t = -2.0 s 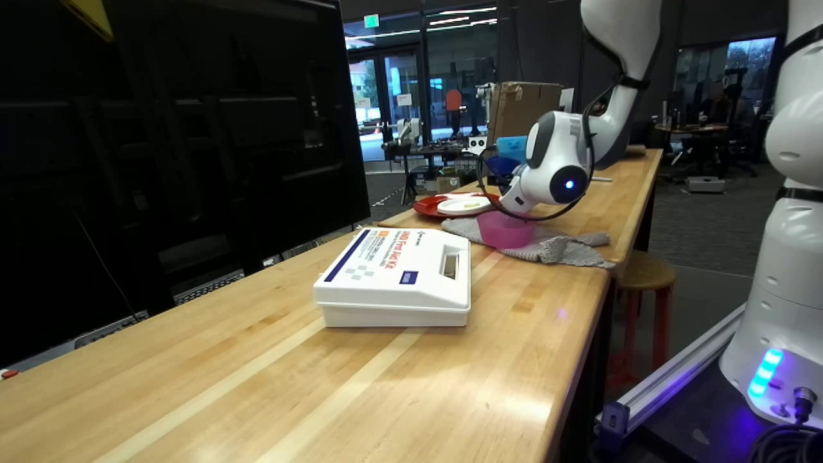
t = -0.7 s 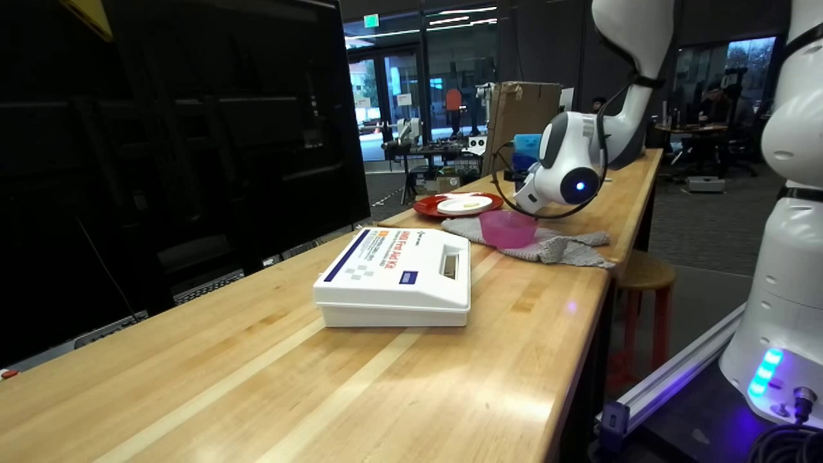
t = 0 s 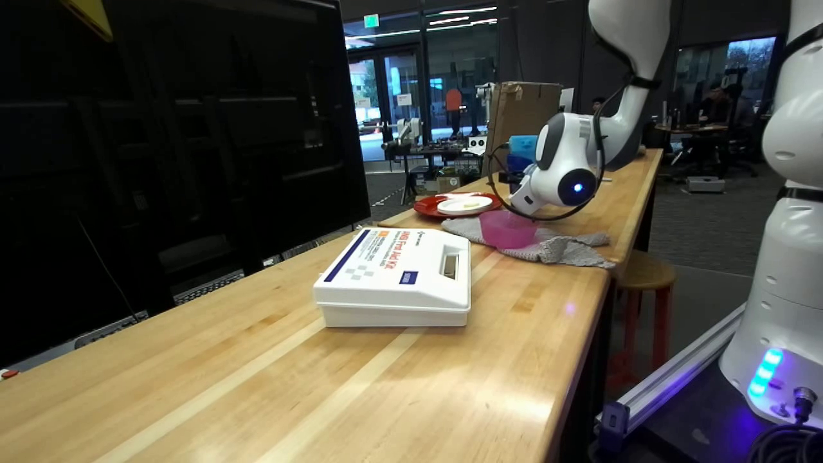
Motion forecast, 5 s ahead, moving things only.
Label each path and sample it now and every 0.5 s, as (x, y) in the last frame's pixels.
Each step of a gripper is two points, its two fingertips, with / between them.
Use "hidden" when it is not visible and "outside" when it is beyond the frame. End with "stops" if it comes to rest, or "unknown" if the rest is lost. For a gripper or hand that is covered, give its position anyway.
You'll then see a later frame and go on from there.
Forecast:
blue plastic cup: (521, 171) (521, 171) (521, 171) (520, 171) (518, 173) (514, 174) (511, 176) (507, 175) (504, 174) (505, 168) (509, 156)
gripper: (505, 175)/(535, 175) (506, 176)/(536, 175) (505, 175)/(535, 174) (504, 176)/(534, 175) (502, 179)/(532, 178) (495, 180)/(524, 179) (494, 179)/(518, 178) (492, 178)/(516, 176) (489, 176)/(513, 173) (490, 166)/(514, 164) (498, 148)/(522, 147)

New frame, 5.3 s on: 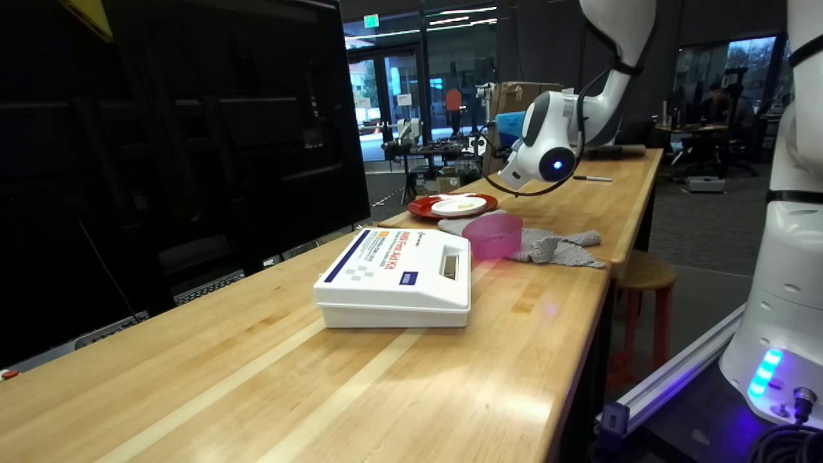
blue plastic cup: (512, 149) (518, 142) (530, 138) (523, 147) (516, 157) (511, 158) (508, 153) (506, 148) (504, 146) (501, 138) (498, 136)
gripper: (498, 148)/(523, 145) (500, 142)/(527, 139) (511, 144)/(538, 142) (509, 148)/(537, 145) (499, 163)/(525, 158) (490, 166)/(515, 157) (485, 160)/(510, 148) (486, 154)/(511, 142) (486, 152)/(511, 139) (487, 149)/(509, 129) (487, 147)/(509, 127)

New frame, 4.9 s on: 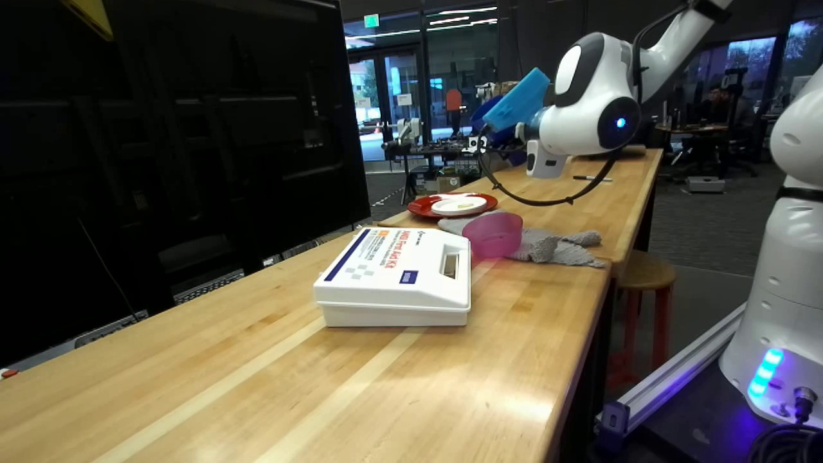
blue plastic cup: (499, 134) (495, 142) (492, 151) (490, 148) (489, 146) (485, 151) (469, 158) (455, 158) (448, 152) (459, 142) (464, 141)
gripper: (488, 146)/(510, 126) (470, 152)/(491, 132) (477, 167)/(495, 144) (482, 164)/(498, 139) (481, 162)/(498, 137) (473, 164)/(495, 144) (457, 170)/(481, 154) (430, 173)/(454, 160) (420, 164)/(446, 159) (434, 150)/(460, 148) (442, 154)/(467, 150)

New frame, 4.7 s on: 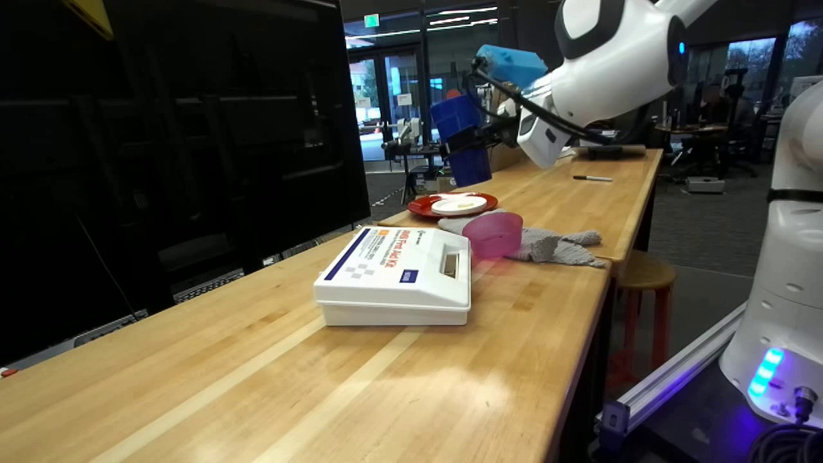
blue plastic cup: (463, 139) (464, 143) (457, 157) (449, 173) (443, 187) (444, 191) (445, 192) (449, 190) (456, 189) stops
gripper: (440, 153)/(465, 150) (441, 157)/(466, 154) (427, 167)/(454, 168) (413, 175)/(445, 181) (411, 201)/(447, 207) (412, 200)/(450, 209) (411, 197)/(449, 212) (415, 193)/(450, 211) (429, 187)/(461, 207) (431, 186)/(459, 210) (432, 188)/(461, 214)

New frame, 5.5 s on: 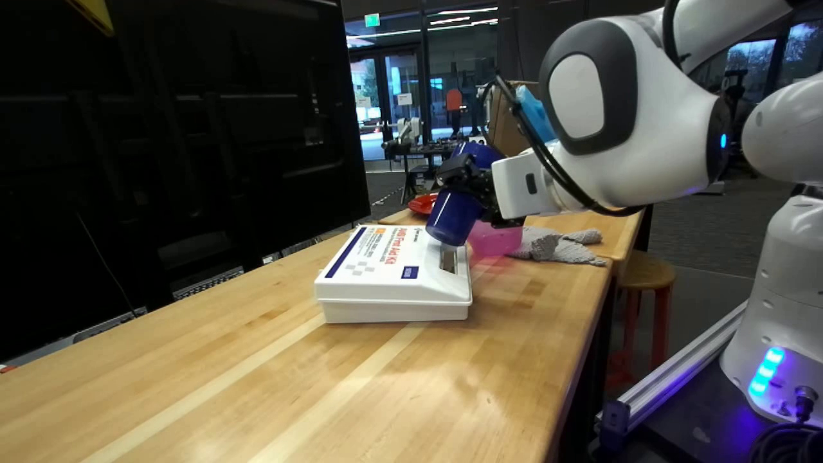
blue plastic cup: (464, 192) (465, 193) (465, 193) (465, 193) (465, 192) (461, 183) (456, 174) (451, 174) (448, 171) (446, 167) (445, 163)
gripper: (432, 191)/(461, 217) (432, 193)/(462, 218) (432, 193)/(462, 219) (433, 193)/(462, 219) (433, 193)/(462, 219) (430, 181)/(458, 209) (425, 165)/(449, 198) (423, 158)/(443, 196) (423, 152)/(437, 193) (427, 149)/(437, 191) (431, 143)/(437, 186)

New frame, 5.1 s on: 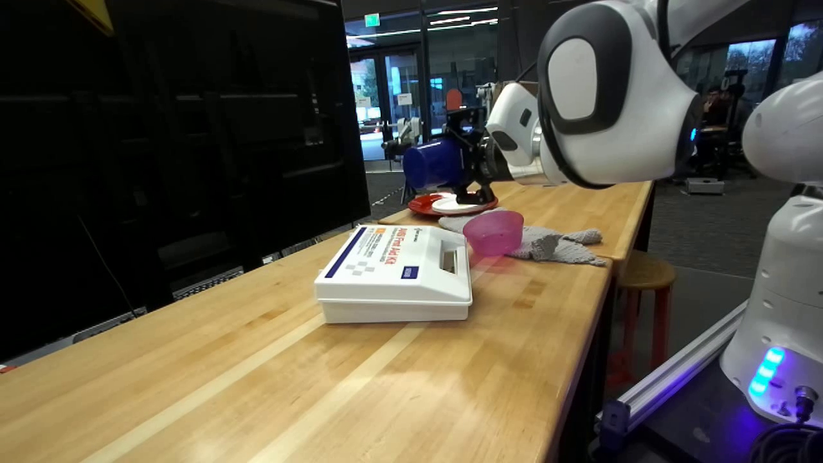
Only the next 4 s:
gripper: (431, 142)/(437, 185) (433, 141)/(435, 184) (433, 143)/(433, 187) (435, 144)/(432, 187) (439, 142)/(434, 184) (441, 141)/(434, 182) (443, 140)/(433, 181) (444, 138)/(432, 179) (451, 133)/(435, 171)

